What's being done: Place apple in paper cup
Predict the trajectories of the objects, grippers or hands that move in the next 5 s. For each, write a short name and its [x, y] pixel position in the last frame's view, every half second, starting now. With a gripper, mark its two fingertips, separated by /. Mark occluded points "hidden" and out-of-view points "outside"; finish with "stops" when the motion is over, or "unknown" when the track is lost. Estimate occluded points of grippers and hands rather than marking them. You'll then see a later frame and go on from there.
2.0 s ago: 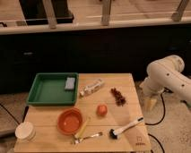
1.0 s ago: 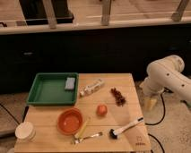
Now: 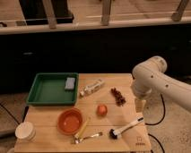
robot's right gripper: [138, 111]/[131, 90] [129, 113]/[121, 92] [124, 114]/[116, 95] [119, 116]/[110, 98] [117, 117]/[107, 99] [115, 118]/[104, 101] [114, 118]/[102, 102] [114, 118]/[101, 103] [114, 118]/[100, 104] [113, 119]/[99, 104] [112, 118]/[99, 106]

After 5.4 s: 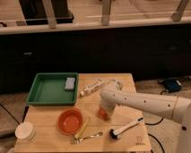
red apple: [104, 113] [104, 112] [103, 110] [101, 108] [95, 105] [90, 103] [85, 101] [81, 99] [75, 98] [66, 99] [59, 101]
robot's right gripper: [109, 117]/[101, 109] [107, 113]/[103, 110] [105, 111]/[103, 109] [102, 108]/[101, 107] [96, 105]/[95, 104] [89, 102]/[88, 101] [84, 100]/[83, 99] [80, 98]/[78, 98] [74, 97]/[72, 97] [65, 98]/[63, 98] [59, 100]/[57, 100]

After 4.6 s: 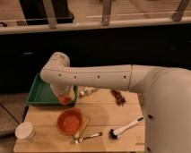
red apple: [64, 99] [57, 102] [51, 104] [44, 107] [37, 112] [30, 116] [25, 119] [23, 120] [21, 121] [20, 121] [20, 120]
robot's right gripper: [64, 99]/[62, 98] [55, 101]/[53, 101] [50, 104]/[48, 104] [43, 108]/[41, 108] [35, 113]/[33, 113] [28, 117]/[26, 118] [23, 120]/[21, 121] [22, 122]/[17, 123] [22, 122]/[13, 124] [22, 122]/[10, 125] [22, 122]/[9, 125]

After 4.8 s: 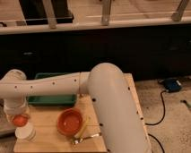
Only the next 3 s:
robot's right gripper: [23, 122]/[9, 125] [23, 121]/[8, 125] [23, 121]/[6, 126] [23, 121]/[6, 126] [24, 121]/[5, 127] stops

